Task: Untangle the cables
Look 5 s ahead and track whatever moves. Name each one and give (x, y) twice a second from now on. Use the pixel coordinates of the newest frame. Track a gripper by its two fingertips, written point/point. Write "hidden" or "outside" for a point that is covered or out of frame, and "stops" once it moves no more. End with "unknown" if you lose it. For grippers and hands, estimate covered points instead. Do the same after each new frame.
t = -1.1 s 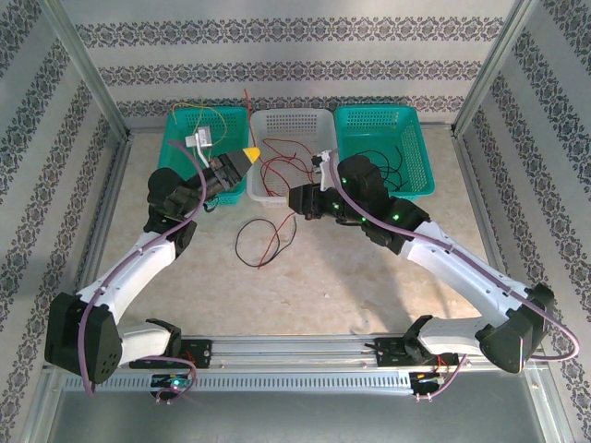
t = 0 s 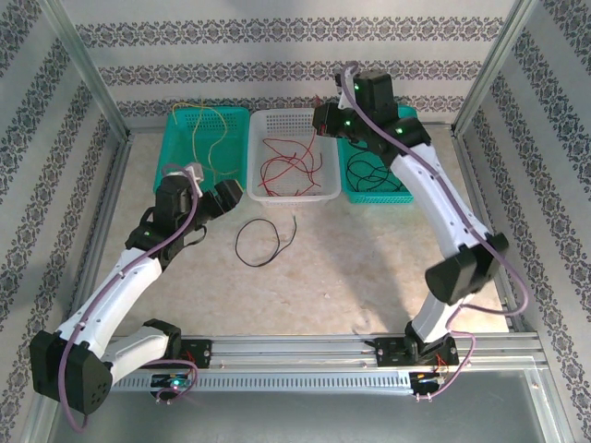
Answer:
red cable: (307, 155) (301, 166) stops
black cable: (265, 243) (265, 243) (265, 243) (265, 243) (265, 243) (271, 234) (285, 213) (300, 191) (301, 170) stops
robot's left gripper: (218, 197)/(238, 187) (210, 228)/(230, 219) (217, 244)/(235, 236) (250, 251)/(264, 250) (265, 256)/(276, 259) (269, 262)/(269, 262) (292, 220)/(292, 221) (306, 172)/(306, 172) (312, 151)/(312, 151) stops
robot's right gripper: (314, 118)/(315, 118) (299, 137)/(314, 140) (282, 205)/(299, 202) (297, 238)/(313, 238) (324, 223)/(339, 227) (330, 217)/(344, 222) (316, 206)/(333, 212) (304, 194)/(325, 199) (289, 190)/(311, 194) (282, 184)/(303, 188) (279, 185)/(293, 188)

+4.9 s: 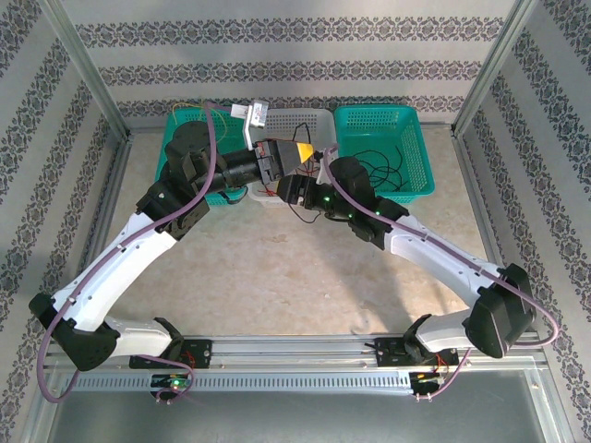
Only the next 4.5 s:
black cable: (303, 171) (304, 174) (312, 185) (321, 172) (356, 100) (361, 129) (355, 148) stops
robot's left gripper: (310, 148)/(310, 148) (280, 131)/(280, 131) (244, 153)/(244, 153) (251, 169)/(256, 162) (236, 177)/(250, 167) (208, 190)/(233, 182) (177, 204)/(210, 193) (162, 218)/(194, 216) (162, 212)/(195, 209) (168, 210)/(200, 208)
robot's right gripper: (278, 184)/(296, 188) (292, 187)/(292, 188) (313, 195)/(313, 195) (332, 180)/(332, 180) (367, 113)/(368, 113) (369, 115)/(382, 120) (381, 145)/(408, 154) (407, 223)/(441, 233) (386, 207)/(418, 210) (386, 199)/(418, 201)

